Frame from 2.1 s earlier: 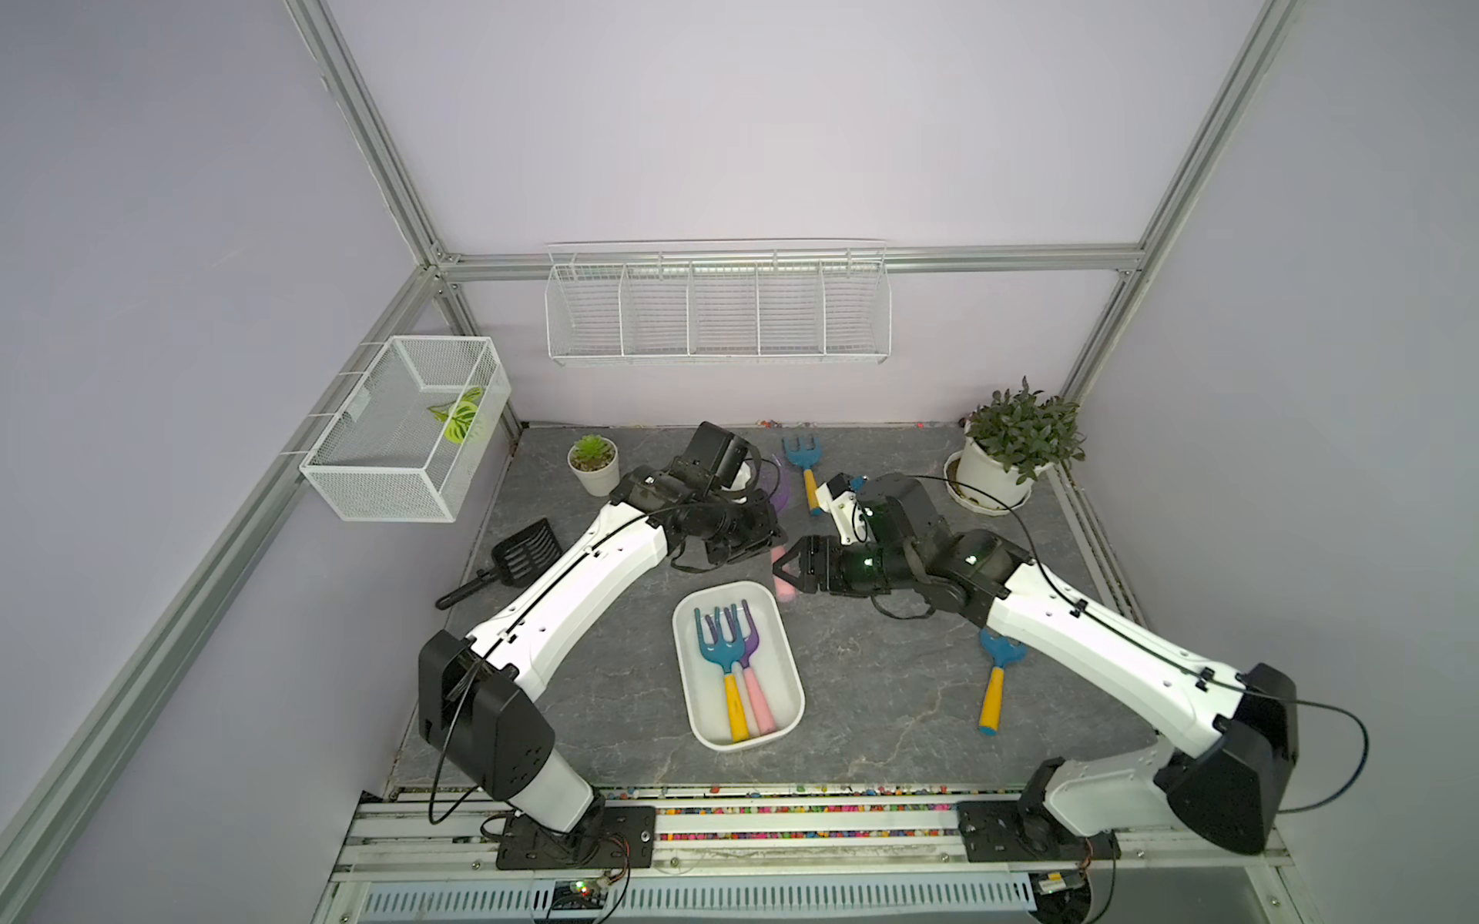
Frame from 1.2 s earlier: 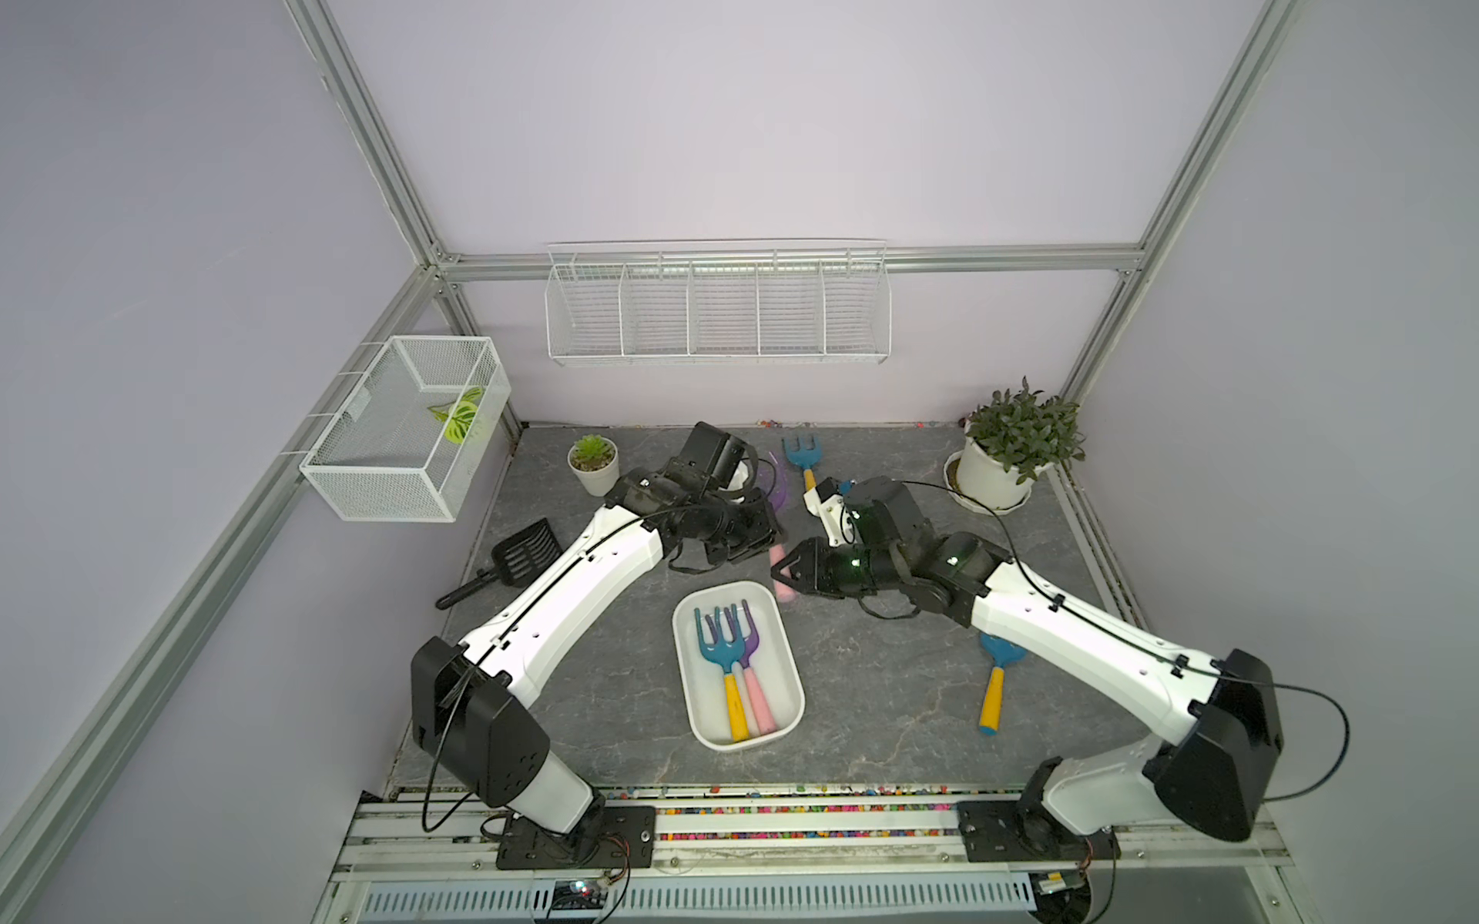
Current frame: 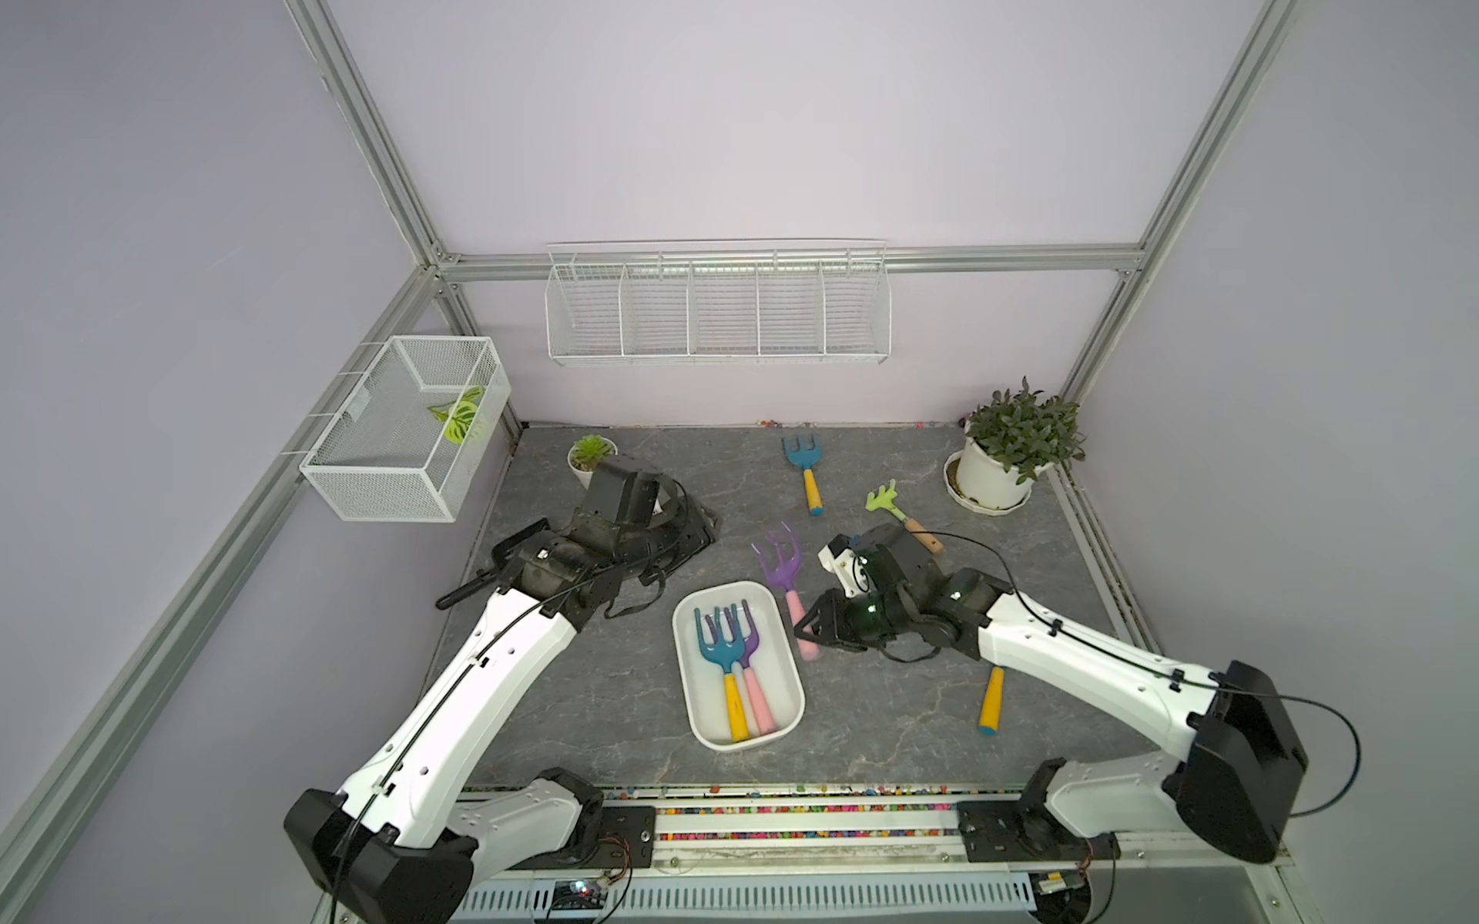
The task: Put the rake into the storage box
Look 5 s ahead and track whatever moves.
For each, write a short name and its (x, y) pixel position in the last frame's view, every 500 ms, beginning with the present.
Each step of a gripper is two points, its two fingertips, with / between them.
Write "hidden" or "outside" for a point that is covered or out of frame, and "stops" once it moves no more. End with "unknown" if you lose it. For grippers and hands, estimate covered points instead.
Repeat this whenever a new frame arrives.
purple rake with pink handle: (788, 591) (778, 613) (773, 620) (764, 634) (758, 637) (757, 639) (763, 656) stops
robot's left gripper: (691, 541)/(720, 519) (688, 566)/(717, 543) (688, 568)/(715, 544) (688, 567)/(715, 543) (687, 566)/(713, 542) (686, 567)/(711, 542) (690, 566)/(716, 540) (711, 579)/(738, 554) (750, 589)/(776, 568) (761, 590)/(787, 570) (731, 573)/(755, 550)
robot's right gripper: (794, 630)/(804, 632) (782, 650)/(792, 652) (780, 653)/(790, 656) (766, 667)/(777, 669) (758, 668)/(770, 671) (749, 658)/(782, 664) (757, 649)/(795, 655) (786, 637)/(820, 642) (871, 600)/(903, 615) (911, 566)/(949, 584) (903, 541)/(944, 549)

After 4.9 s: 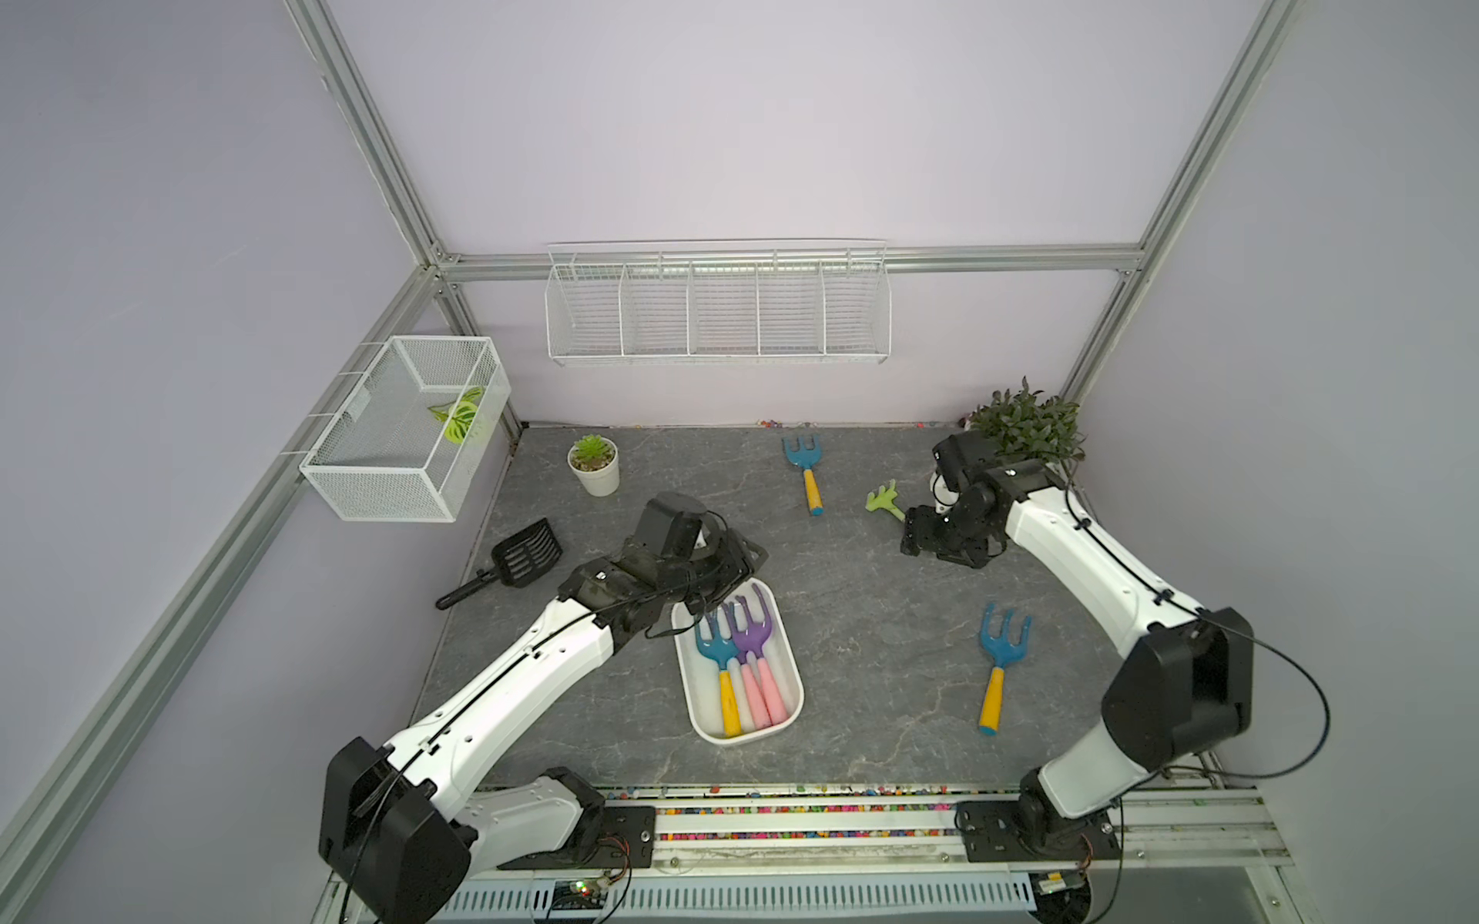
green rake with wooden handle: (904, 515) (904, 515) (904, 515) (905, 515) (910, 513) (910, 513) (910, 513) (910, 515) (908, 524) (904, 575) (890, 607)
robot's left gripper: (741, 576)/(766, 554) (721, 572)/(745, 549) (708, 567)/(732, 543) (709, 566)/(733, 542) (715, 560)/(738, 536) (714, 560)/(738, 536) (711, 563)/(734, 539) (710, 564)/(734, 540) (709, 560)/(733, 536) (714, 590)/(737, 566) (764, 599)/(787, 580)
robot's right gripper: (903, 544)/(944, 553) (903, 536)/(946, 536) (899, 527)/(937, 524) (898, 533)/(931, 531) (903, 537)/(927, 537) (903, 529)/(930, 530) (906, 532)/(926, 533) (911, 540)/(922, 541) (901, 550)/(913, 551) (900, 606)/(913, 607) (886, 642)/(897, 645)

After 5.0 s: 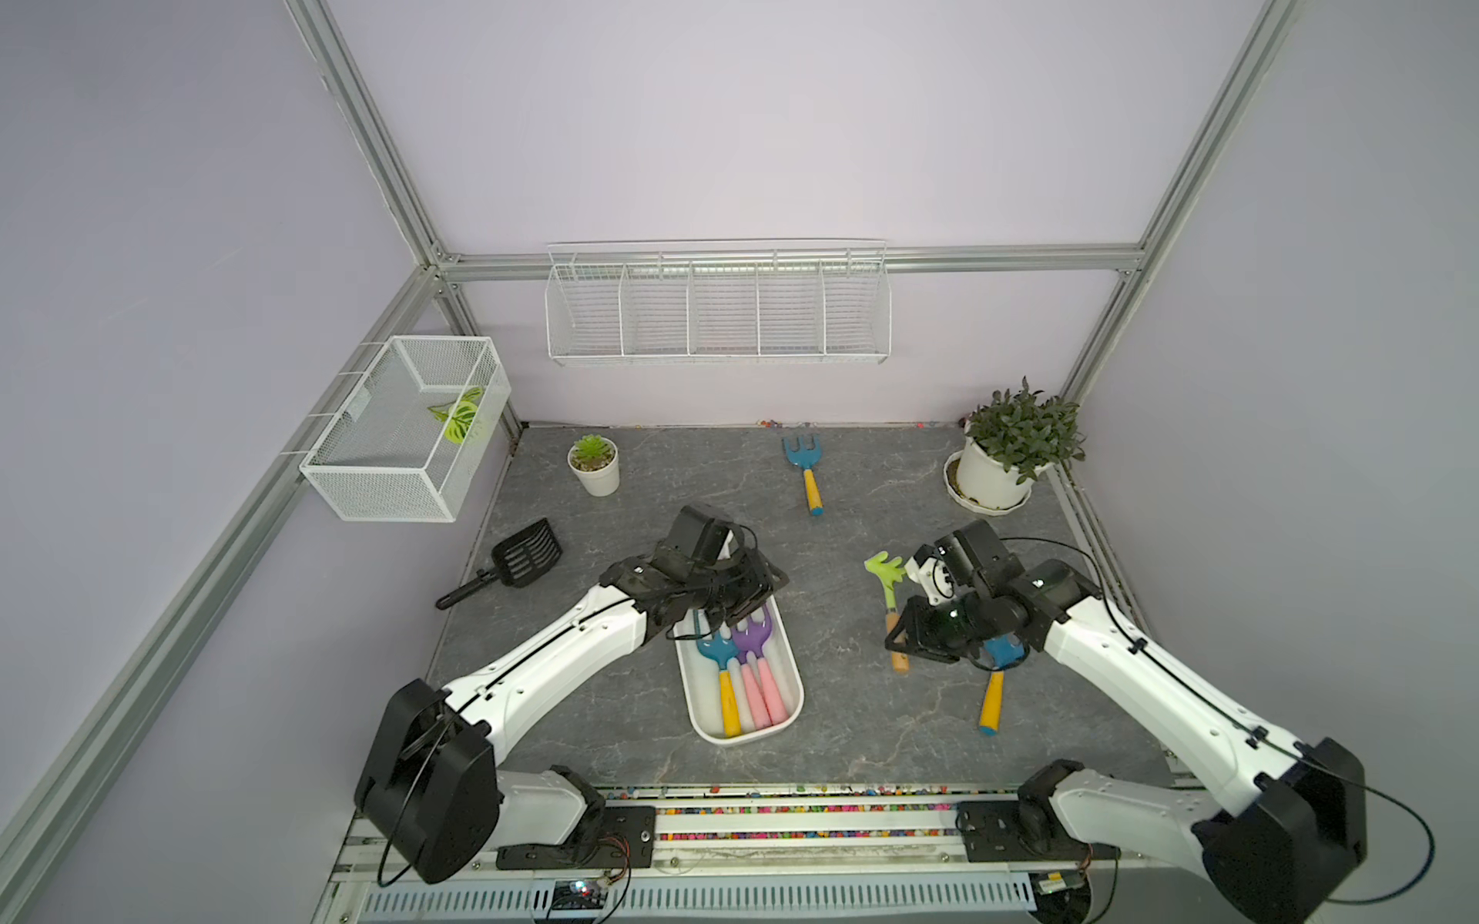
green rake with wooden handle: (890, 608) (853, 617) (833, 607) (816, 607) (800, 614) (762, 632) (740, 648) (726, 661) stops
robot's left gripper: (764, 599)/(787, 580) (811, 583)/(834, 568) (817, 589)/(835, 579) (821, 584)/(828, 580) (815, 587)/(821, 583) (752, 601)/(758, 596) (719, 635)/(726, 631) (716, 639)/(723, 635) (695, 639)/(723, 624) (682, 623)/(709, 607) (705, 582)/(731, 567)
robot's right gripper: (886, 642)/(898, 645) (849, 652)/(859, 656) (822, 637)/(831, 641) (817, 640)/(826, 644) (811, 630)/(839, 640) (824, 616)/(850, 625) (822, 619)/(847, 627) (827, 619)/(852, 628) (833, 625)/(857, 634) (840, 618)/(864, 627) (918, 575)/(950, 589)

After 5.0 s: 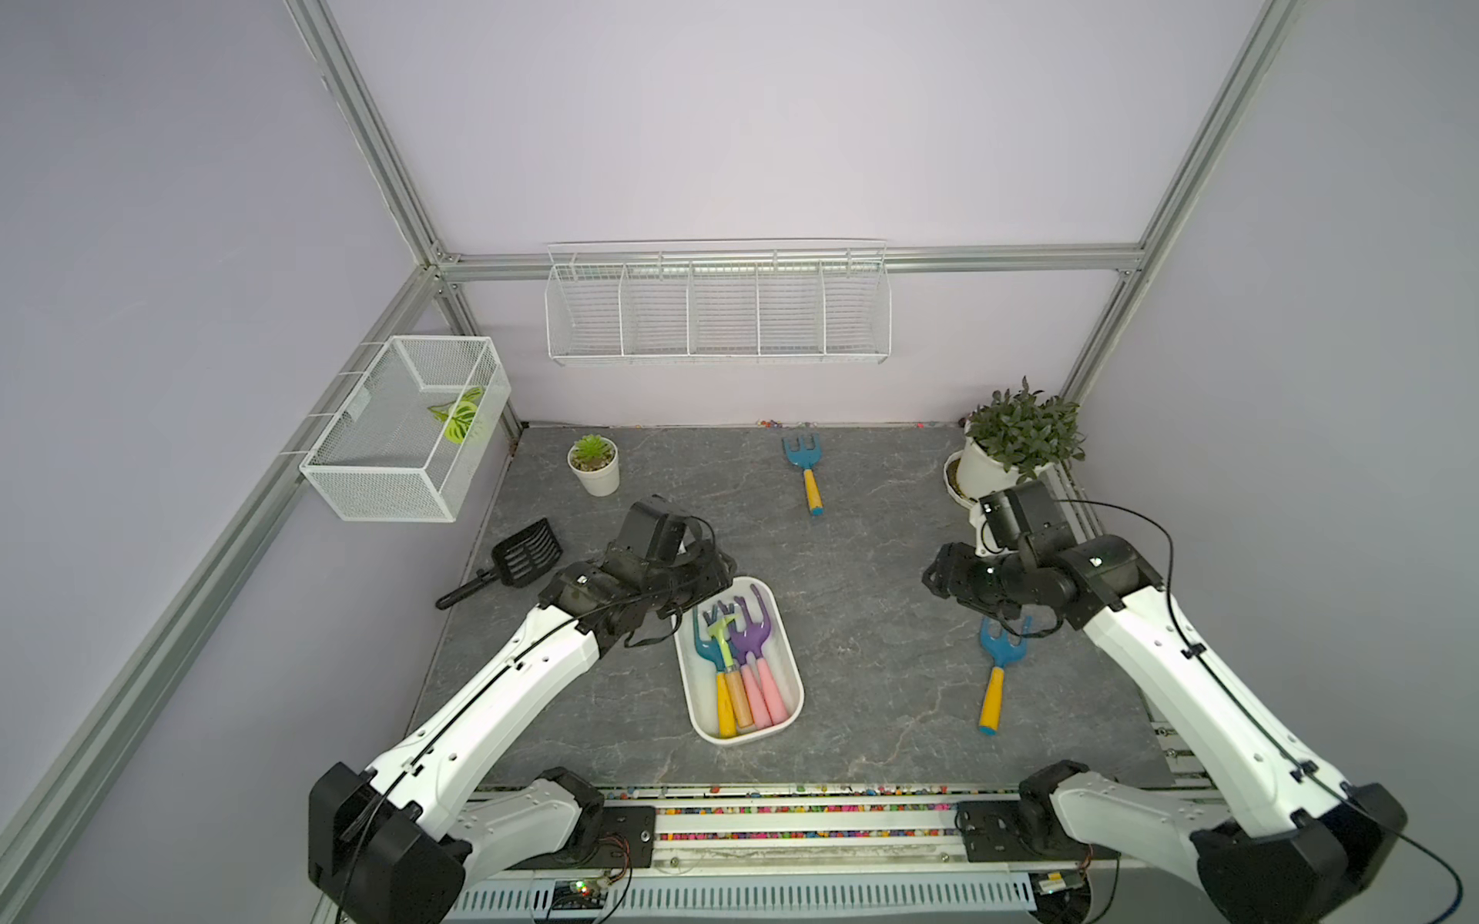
blue fork with yellow handle: (998, 668) (998, 668) (998, 668) (993, 667) (990, 664) (984, 651) (973, 626) (934, 596) (906, 594) (839, 591) (767, 613)
robot's left gripper: (708, 580)/(734, 565) (767, 588)/(789, 576) (801, 613)/(823, 602) (799, 609)/(821, 597) (801, 607)/(824, 596) (803, 608)/(826, 597) (804, 606)/(826, 596) (803, 603)/(825, 592) (799, 591)/(821, 580) (738, 579)/(761, 564) (690, 610)/(714, 591)
robot's right gripper: (924, 575)/(956, 590) (973, 643)/(1007, 663) (976, 674)/(1005, 693) (966, 680)/(989, 695) (968, 681)/(982, 689) (968, 674)/(981, 682) (954, 645)/(966, 653) (920, 626)/(931, 631) (896, 624)/(906, 628) (836, 626)/(847, 626) (764, 641)/(776, 638)

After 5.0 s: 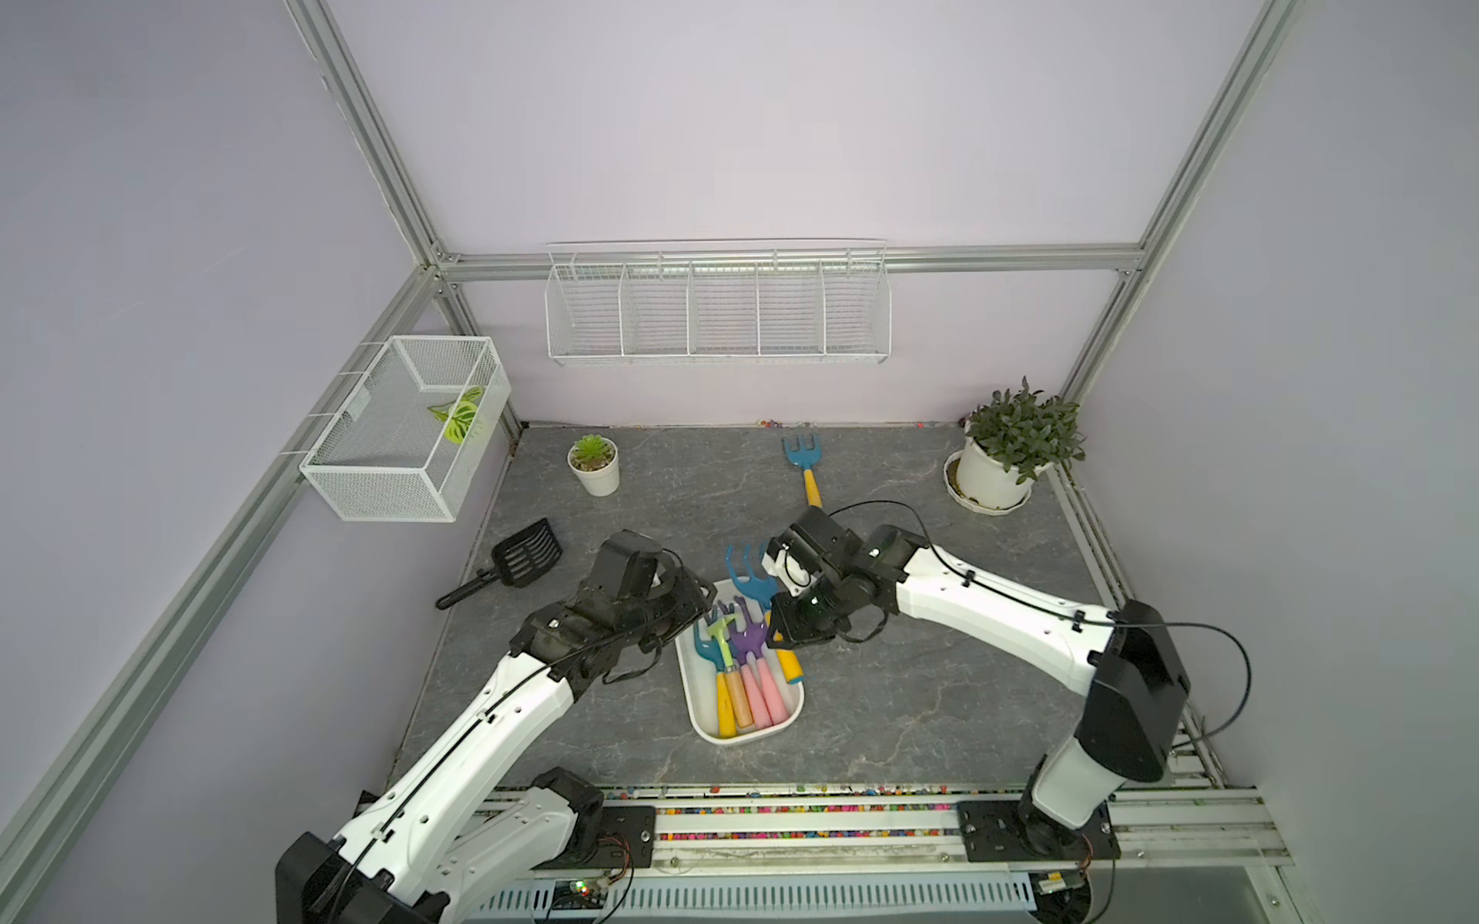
blue fork with yellow handle: (767, 612) (763, 628) (760, 638) (758, 647) stops
robot's right gripper: (766, 640)/(779, 638) (761, 653)/(773, 651) (759, 659)/(771, 657) (752, 659)/(780, 654) (761, 633)/(786, 627) (808, 582)/(833, 581) (839, 548)/(867, 550) (831, 511)/(856, 514) (818, 502)/(842, 503) (810, 499)/(832, 499) (804, 488)/(827, 487)

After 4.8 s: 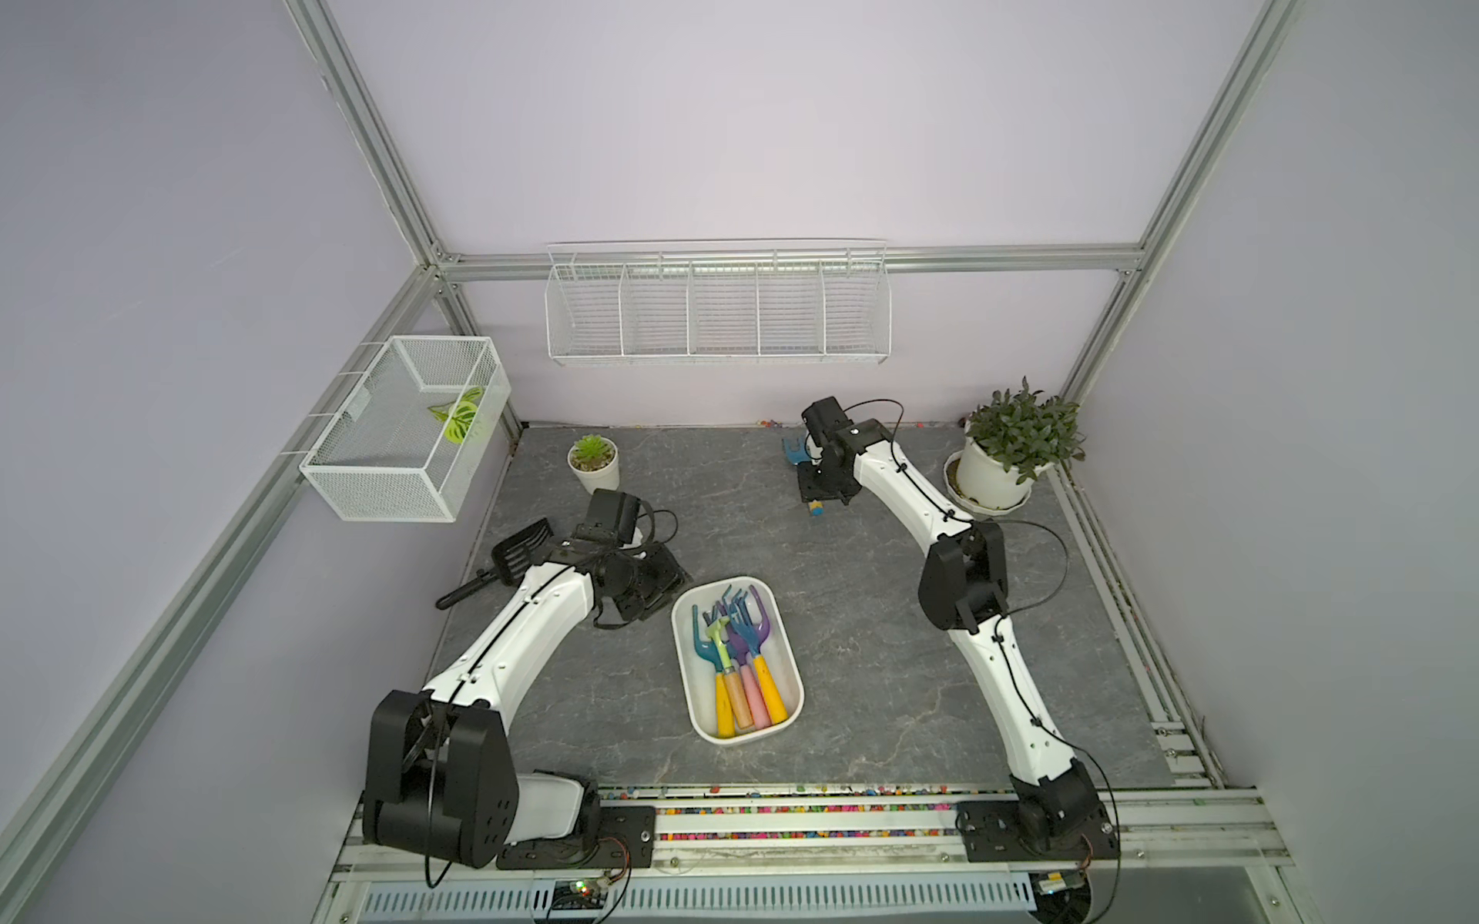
blue rake with yellow handle: (806, 474) (806, 474) (806, 474) (806, 474) (806, 480) (780, 510) (750, 558) (740, 594) (736, 623) (732, 642) (729, 651)
robot's left gripper: (671, 599)/(692, 581) (669, 592)/(688, 574) (669, 592)/(688, 574) (667, 587)/(687, 569) (670, 581)/(689, 563) (675, 578)/(693, 558) (685, 568)/(700, 545) (663, 601)/(680, 579) (636, 641)/(653, 616) (630, 652)/(647, 627) (626, 670)/(642, 643)
robot's right gripper: (804, 487)/(827, 486) (806, 486)/(826, 486) (805, 488)/(824, 488) (806, 491)/(817, 492) (807, 495)/(818, 496) (790, 532)/(801, 533) (751, 602)/(763, 602) (744, 633)/(758, 629) (744, 678)/(759, 671) (740, 686)/(755, 678) (731, 693)/(745, 686)

